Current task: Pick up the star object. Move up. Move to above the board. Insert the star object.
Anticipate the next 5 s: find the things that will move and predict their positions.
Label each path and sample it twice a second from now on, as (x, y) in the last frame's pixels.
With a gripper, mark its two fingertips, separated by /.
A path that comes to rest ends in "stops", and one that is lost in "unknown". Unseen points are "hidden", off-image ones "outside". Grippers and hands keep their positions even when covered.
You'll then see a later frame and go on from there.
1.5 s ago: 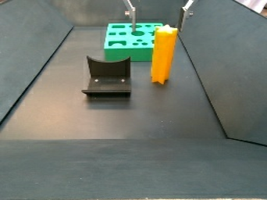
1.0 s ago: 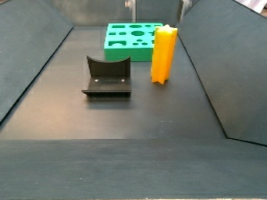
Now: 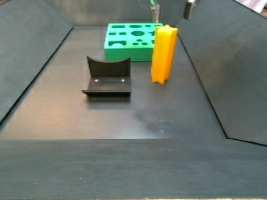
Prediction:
yellow star peg: (164, 54) (164, 54) (164, 54) (164, 54) (164, 54) (164, 54) (164, 55) (165, 55) (165, 56) (166, 49) (168, 37)
gripper: (157, 22)/(184, 19) (155, 20)/(182, 18) (151, 30)/(177, 27) (148, 38)/(175, 34) (149, 48)/(177, 45) (151, 51)/(180, 48) (159, 50)/(172, 49) (159, 50)/(172, 49) (159, 52)/(172, 51) (160, 44)/(173, 43) (162, 30)/(176, 29)

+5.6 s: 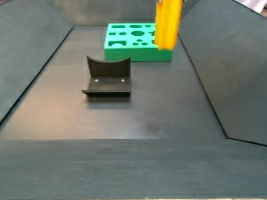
yellow star peg: (169, 16) (167, 4) (166, 2) hidden hidden hidden hidden hidden (150, 1) (152, 3) (152, 6)
gripper: (163, 3)/(178, 2) outside outside outside outside outside outside outside outside outside outside

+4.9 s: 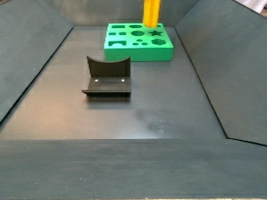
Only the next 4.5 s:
yellow star peg: (152, 5) (153, 9) (155, 12) (156, 12) (157, 13) (158, 13) (157, 15) (156, 19) (156, 22) (157, 24)
gripper: outside (151, 3)/(159, 1) (151, 4)/(160, 3) (152, 4)/(161, 3) (154, 6)/(162, 4) (155, 6)/(164, 4) (153, 9)/(162, 7) (152, 15)/(161, 12) (153, 19)/(161, 17) (153, 22)/(161, 20)

